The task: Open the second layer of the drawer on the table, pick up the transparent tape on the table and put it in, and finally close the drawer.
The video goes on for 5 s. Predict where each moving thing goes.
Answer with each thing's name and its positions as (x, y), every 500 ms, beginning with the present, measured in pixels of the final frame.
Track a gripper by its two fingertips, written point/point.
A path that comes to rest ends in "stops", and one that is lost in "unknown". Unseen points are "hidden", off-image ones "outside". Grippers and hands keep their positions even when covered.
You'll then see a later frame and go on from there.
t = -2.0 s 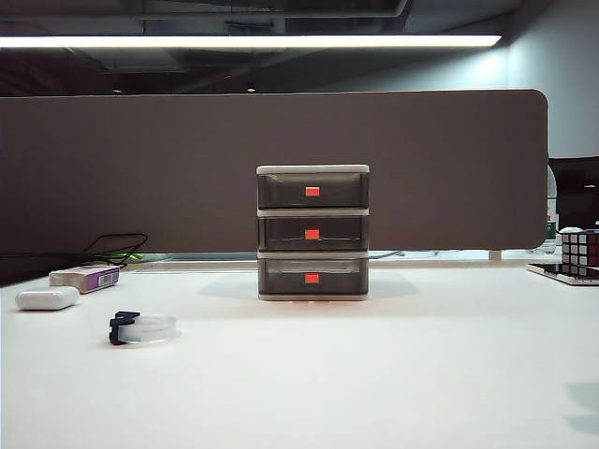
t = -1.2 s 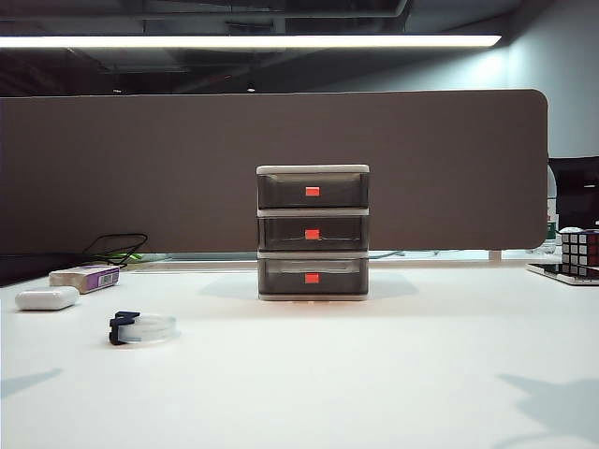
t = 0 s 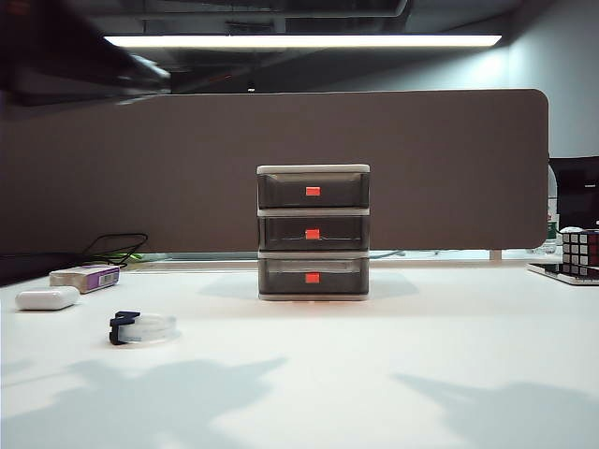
robot's left gripper: (155, 87)/(159, 83) (251, 88)/(265, 80) (263, 216)/(317, 207) (283, 200)/(338, 193) (280, 246)/(337, 235) (291, 236)/(332, 227) (296, 237)/(340, 228) (296, 237)/(332, 230) (303, 234)/(325, 230) (307, 235)/(312, 234) (307, 236)/(312, 235)
robot's right gripper: outside (497, 29)/(497, 29) (417, 107)/(417, 107) (408, 117)/(408, 117) (373, 134)/(373, 134) (370, 144)/(370, 144) (370, 145)/(370, 145) (370, 145)/(370, 145) (363, 145)/(363, 145) (362, 145)/(362, 145) (358, 160)/(358, 160)

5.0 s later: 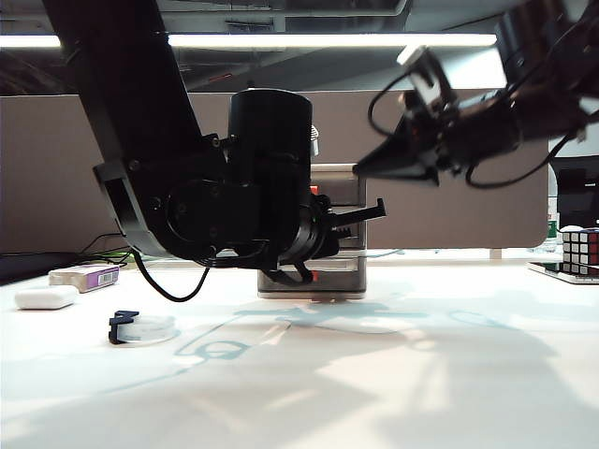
robot's left gripper: (307, 236)/(312, 235) (307, 237)/(312, 236) (306, 239)/(311, 238) (305, 240)/(311, 239) (306, 240)/(312, 239) (311, 241)/(317, 240) (306, 244)/(312, 243) (307, 254)/(313, 253) (248, 275)/(321, 270) (121, 165)/(169, 151) (42, 268)/(89, 264)
robot's right gripper: (356, 164)/(356, 164) (332, 185)/(332, 185) (328, 180)/(328, 180) (323, 175)/(323, 175) (323, 161)/(323, 161) (333, 176)/(333, 176) (333, 177)/(334, 177) (335, 178)/(335, 178) (333, 175)/(333, 175) (328, 172)/(328, 172) (325, 172)/(325, 172)

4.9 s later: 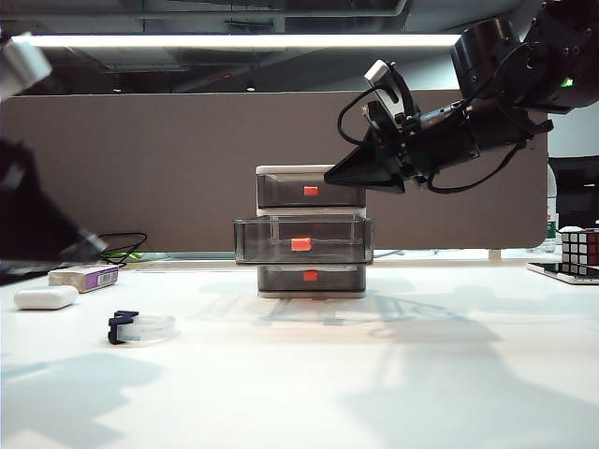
transparent tape with dark blue cutter: (142, 328) (142, 328) (142, 328) (142, 328) (143, 328) (144, 329) (162, 259) (184, 170) (241, 158) (274, 219) (310, 245)
robot's left gripper: (61, 253)/(104, 250) (30, 228)/(87, 234) (64, 285)/(114, 302) (130, 306)/(174, 317) (117, 323)/(160, 341) (139, 327)/(173, 343) (149, 329)/(171, 339) (180, 180)/(203, 182) (243, 151)/(263, 148) (278, 188)/(312, 187) (272, 147)/(292, 142)

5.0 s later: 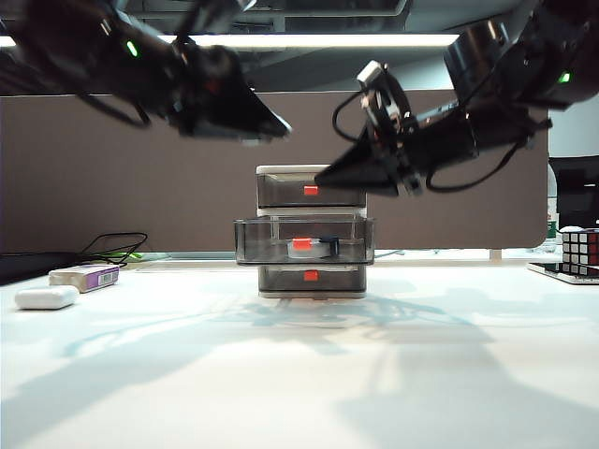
transparent tape with dark blue cutter: (313, 247) (313, 247) (312, 247) (311, 245) (313, 243) (315, 240) (318, 238) (321, 236) stops
smoky plastic drawer with red handle: (304, 239) (304, 239) (304, 239) (303, 238) (305, 237) (308, 233) (312, 232) (315, 231) stops
robot's left gripper: (272, 141)/(287, 137) (262, 203)/(264, 201) (267, 252)/(270, 251) (279, 241)/(281, 241) (285, 247)/(288, 247) (294, 226)/(297, 226) (292, 226)/(296, 226) (298, 220)/(302, 221) (291, 221)/(294, 222) (283, 229)/(286, 230) (261, 236)/(264, 236)
robot's right gripper: (316, 173)/(316, 173) (315, 112)/(315, 112) (306, 125)/(306, 125) (327, 149)/(327, 149) (336, 161)/(336, 161) stops

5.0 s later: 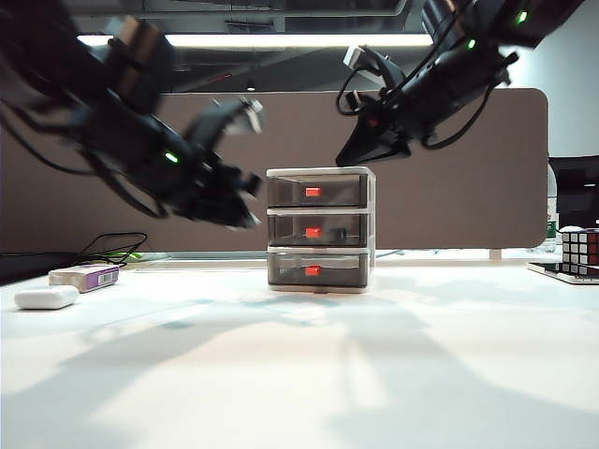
robot's left gripper: (253, 229)/(257, 230) (122, 141)/(126, 140) outside outside outside outside outside outside outside outside outside
robot's right gripper: (334, 159)/(334, 159) (374, 58)/(374, 58) (470, 91)/(470, 91) (539, 128)/(539, 128) (568, 171)/(568, 171) (577, 194)/(577, 194) outside outside outside outside outside

